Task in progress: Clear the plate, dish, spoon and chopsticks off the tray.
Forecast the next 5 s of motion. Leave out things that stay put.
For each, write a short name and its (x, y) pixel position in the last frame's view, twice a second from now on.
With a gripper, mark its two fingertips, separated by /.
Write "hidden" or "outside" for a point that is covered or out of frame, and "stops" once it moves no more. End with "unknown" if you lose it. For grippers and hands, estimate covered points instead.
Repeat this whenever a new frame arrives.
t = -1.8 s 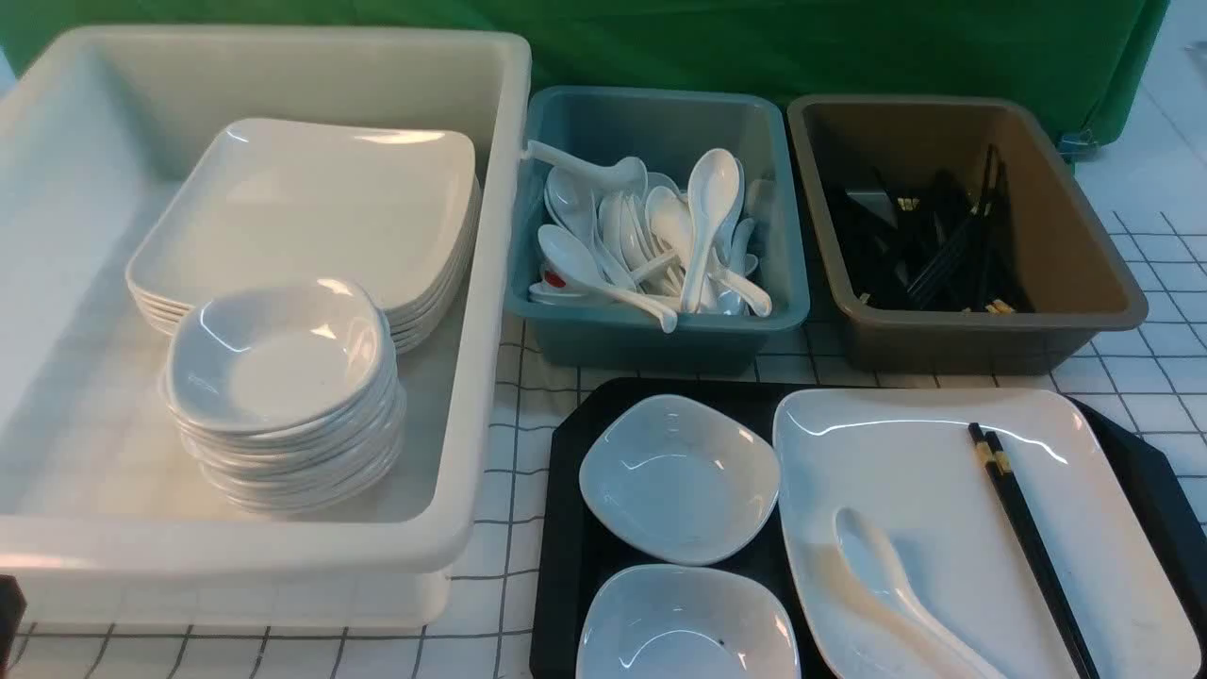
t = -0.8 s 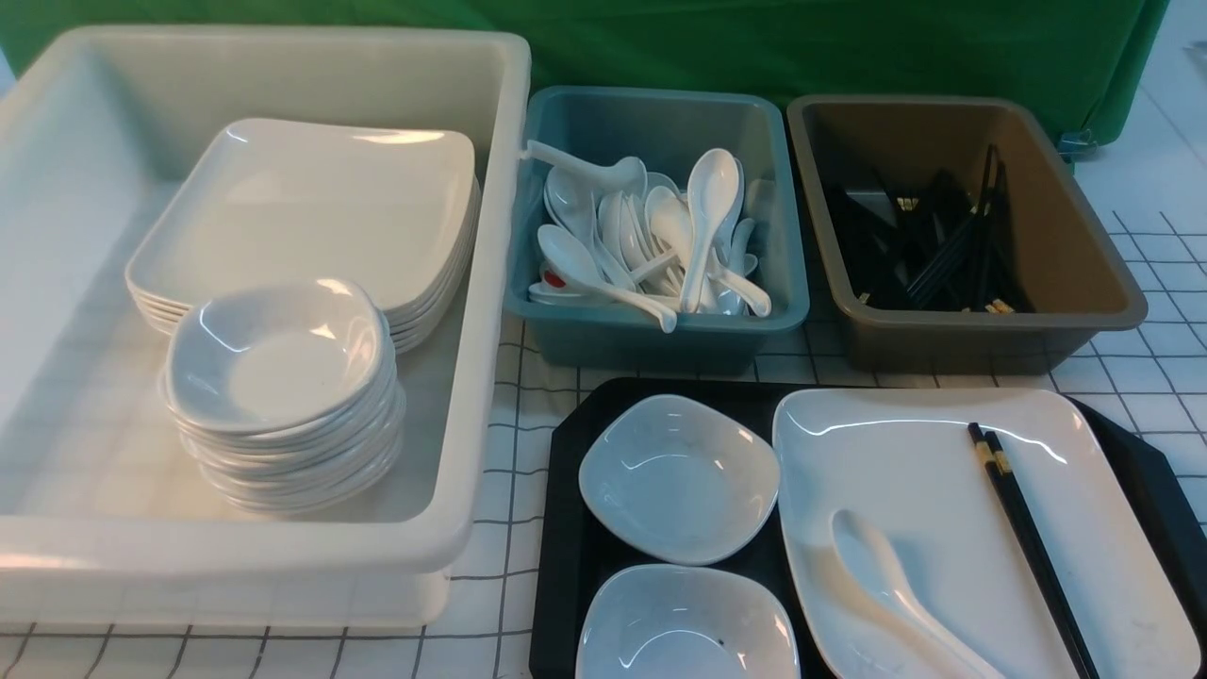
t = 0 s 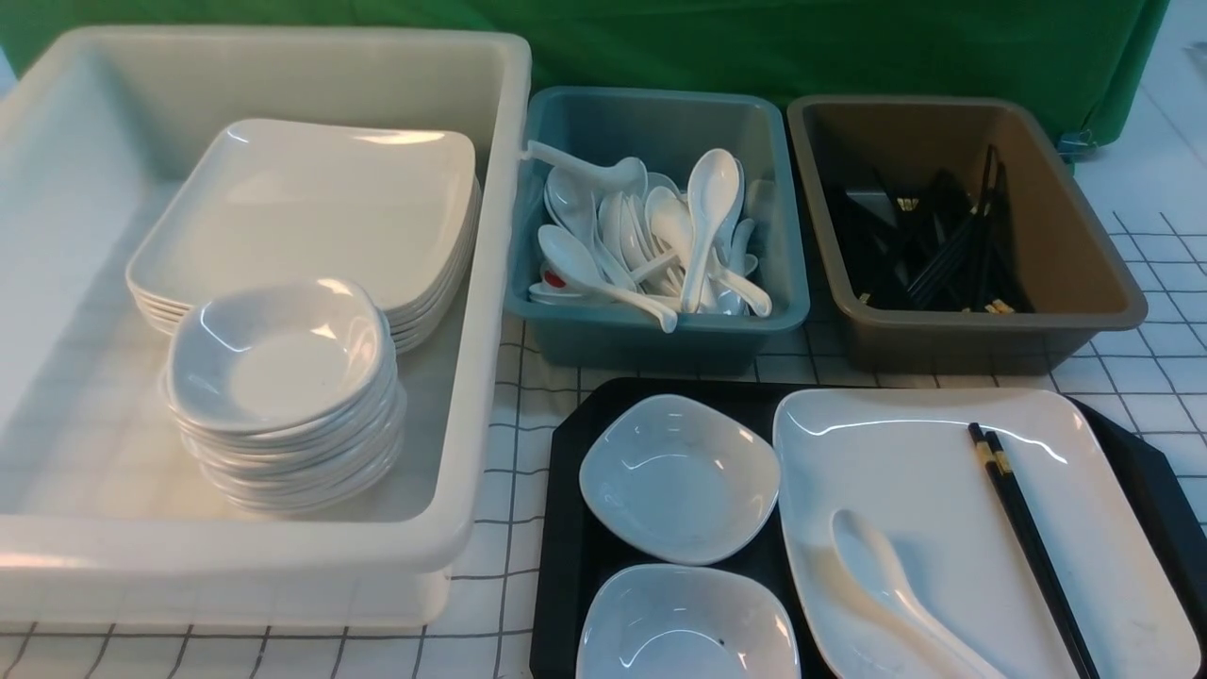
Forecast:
black chopsticks: (1035, 553) (1035, 553) (1035, 553) (1035, 553) (1037, 553) (1070, 555) (1084, 338) (1033, 142) (976, 207) (945, 239) (935, 240)
robot's left gripper: outside (182, 433)/(185, 432) (537, 484)/(537, 484) (753, 492)/(753, 492) (793, 489)/(794, 490) (792, 489)/(794, 490) (862, 274)/(864, 275) (877, 165)/(879, 166) (869, 196)/(871, 197) (830, 317)/(831, 318) (735, 485)/(737, 486)
robot's right gripper: outside outside (1132, 489)/(1132, 489) (1002, 453)/(1067, 449) (977, 480)/(1021, 477) (1001, 494)/(1020, 492) (1025, 252)/(1045, 249) outside (992, 74)/(1037, 77) (1086, 162)/(1100, 161) (931, 631)/(987, 593)

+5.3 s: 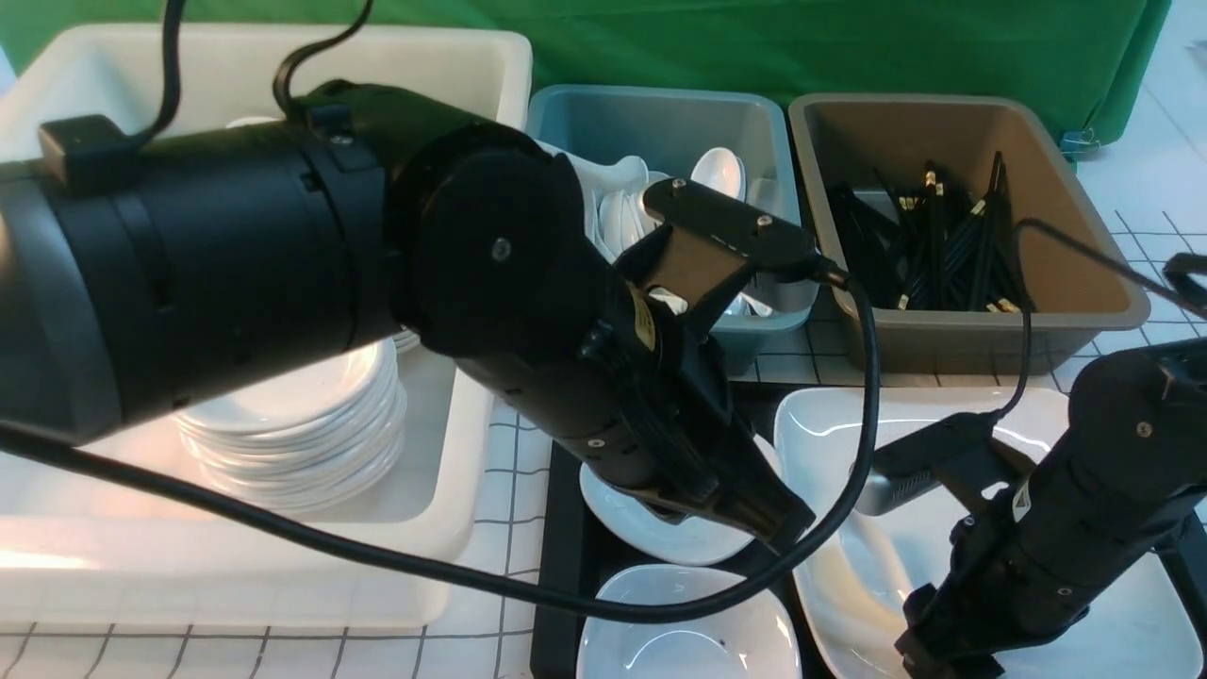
white soup spoon: (902, 590) (856, 336) (730, 208) (699, 219) (717, 217) stops
small white dish: (688, 636) (688, 636) (688, 636) (688, 636) (688, 636) (688, 638) (686, 627) (683, 605) (434, 221) (264, 302) (273, 341)
robot's left gripper: (729, 493)/(731, 494) (668, 343)/(670, 344) (542, 172)/(544, 173) (673, 470)/(674, 471) (632, 611)/(650, 625) (617, 566)/(683, 625) (616, 602)/(653, 637) (645, 528)/(650, 532) (327, 154)/(332, 154) (167, 292)/(171, 290) (74, 249)/(156, 233)
robot's right gripper: (918, 677)/(974, 640) (895, 503)/(911, 494) (712, 142)/(730, 137) (757, 180)/(773, 174) (971, 302)/(973, 301) (1153, 444)/(1155, 443) (1193, 442)/(1196, 441) (1193, 443)/(1195, 441) (1073, 380)/(1075, 377) (698, 318)/(699, 314) (723, 276)/(725, 273)

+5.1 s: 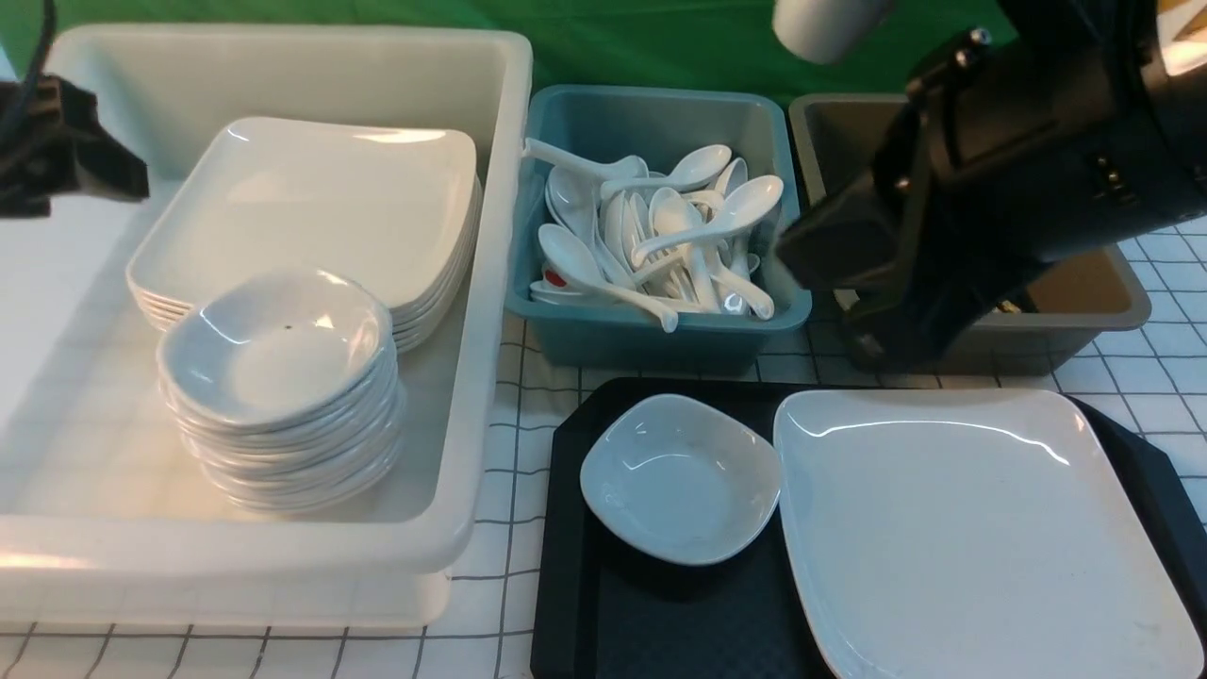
small white dish: (679, 479) (679, 479) (679, 479) (676, 473) (649, 362) (384, 280) (231, 303) (275, 347) (268, 339) stops
robot's left gripper: (53, 196)/(137, 176) (644, 363)/(645, 364) (722, 542)/(751, 611) (687, 533)/(709, 583) (729, 494)/(733, 499) (380, 156)/(385, 159) (324, 291)/(329, 292) (300, 276)/(374, 297) (608, 237)/(622, 241) (792, 420)/(842, 440) (761, 411)/(829, 432)
robot's right gripper: (794, 262)/(796, 259) (1100, 302)/(1103, 299) (1130, 546)/(1133, 543) (1147, 542)/(1150, 540) (1134, 503)/(1137, 500) (980, 338)/(982, 336) (657, 198)/(660, 196) (732, 243)/(734, 241) (1150, 166)/(1154, 164) outside outside

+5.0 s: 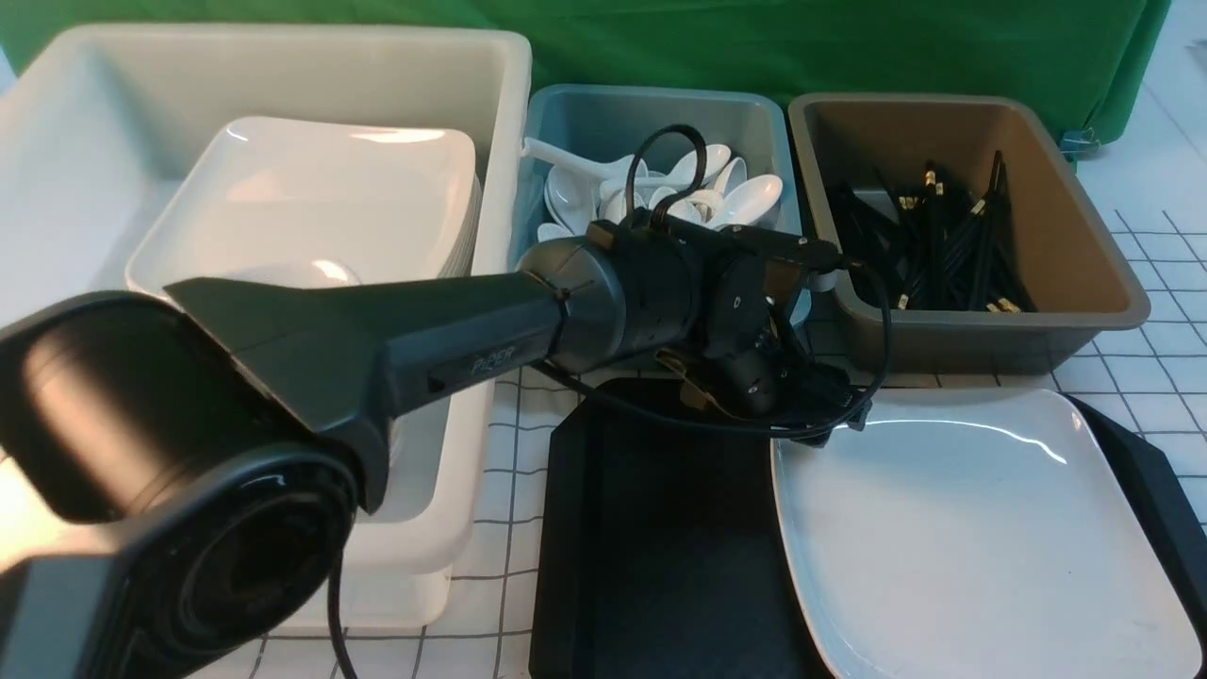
white square plate: (981, 545) (992, 549) (930, 511) (766, 287) (422, 77) (283, 81) (281, 145) (285, 169) (263, 179) (247, 169) (260, 167)
robot's left gripper: (761, 411)/(829, 432) (803, 430)/(826, 435) (826, 329)/(832, 331) (713, 24)/(718, 26) outside outside (81, 65)/(84, 62) (100, 142)/(103, 139) (64, 127)/(67, 125) (31, 115)/(34, 112) (94, 171)/(97, 168)
robot's right gripper: outside outside outside outside (1029, 112)/(1030, 111) (728, 21)/(730, 20) outside outside outside stops

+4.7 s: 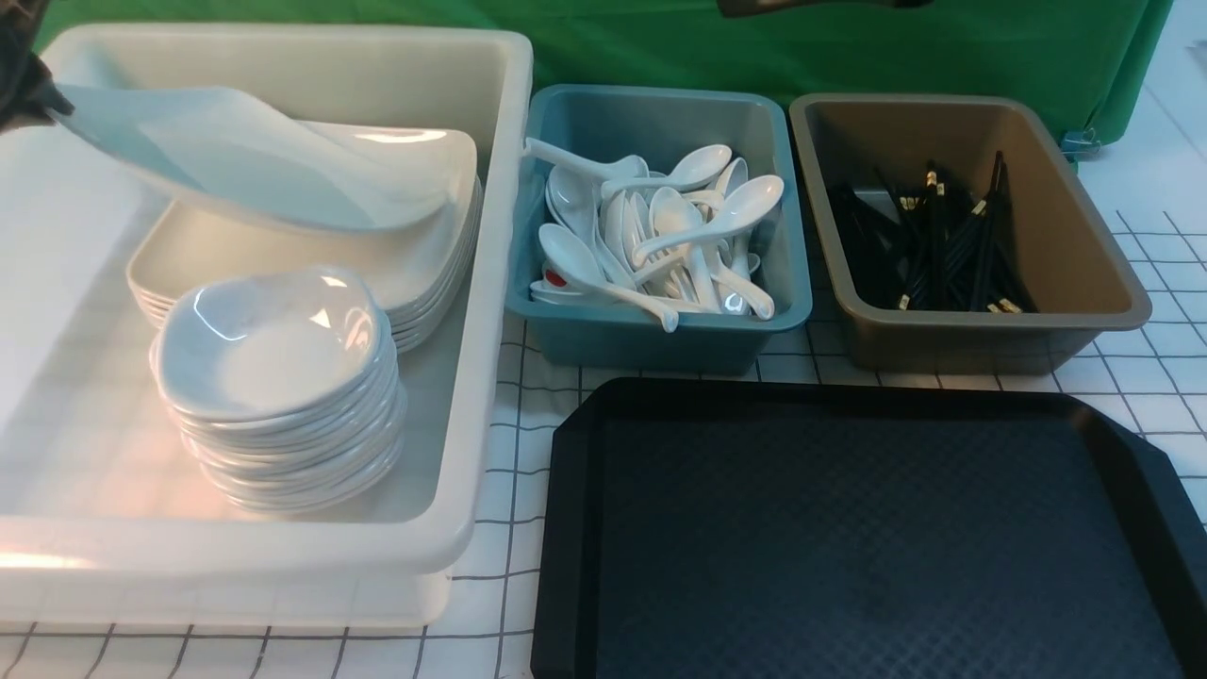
white square plate: (249, 160) (267, 171) (285, 182) (301, 198) (309, 213) stops
robot's left gripper: (54, 108)/(57, 104) (99, 177)/(102, 174) (103, 192)/(108, 187) (107, 238)/(145, 213) (114, 180)/(151, 162) outside (189, 319)/(189, 319) (129, 375)/(131, 376) (109, 382)/(111, 383) (49, 398)/(52, 399) outside/(3, 571)
robot's right gripper: outside outside outside (730, 17)/(731, 16) (728, 25)/(730, 24) outside outside outside outside outside outside

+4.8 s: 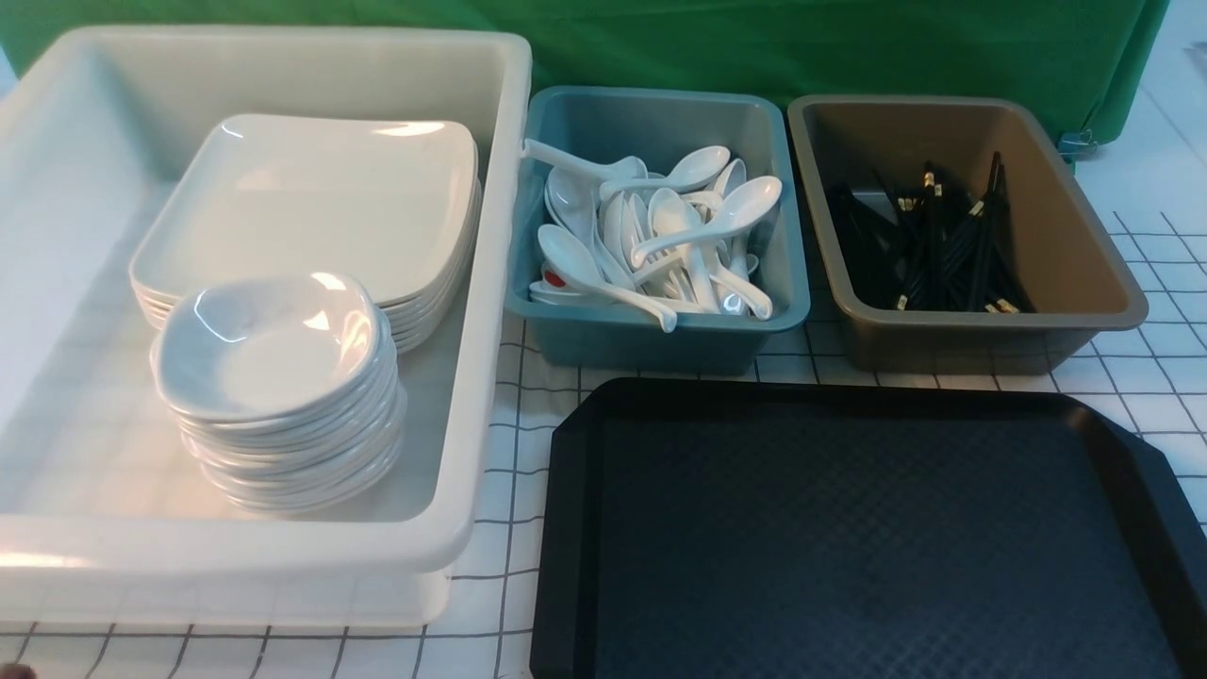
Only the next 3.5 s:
robot's left gripper: outside (18, 598)/(21, 598) stops

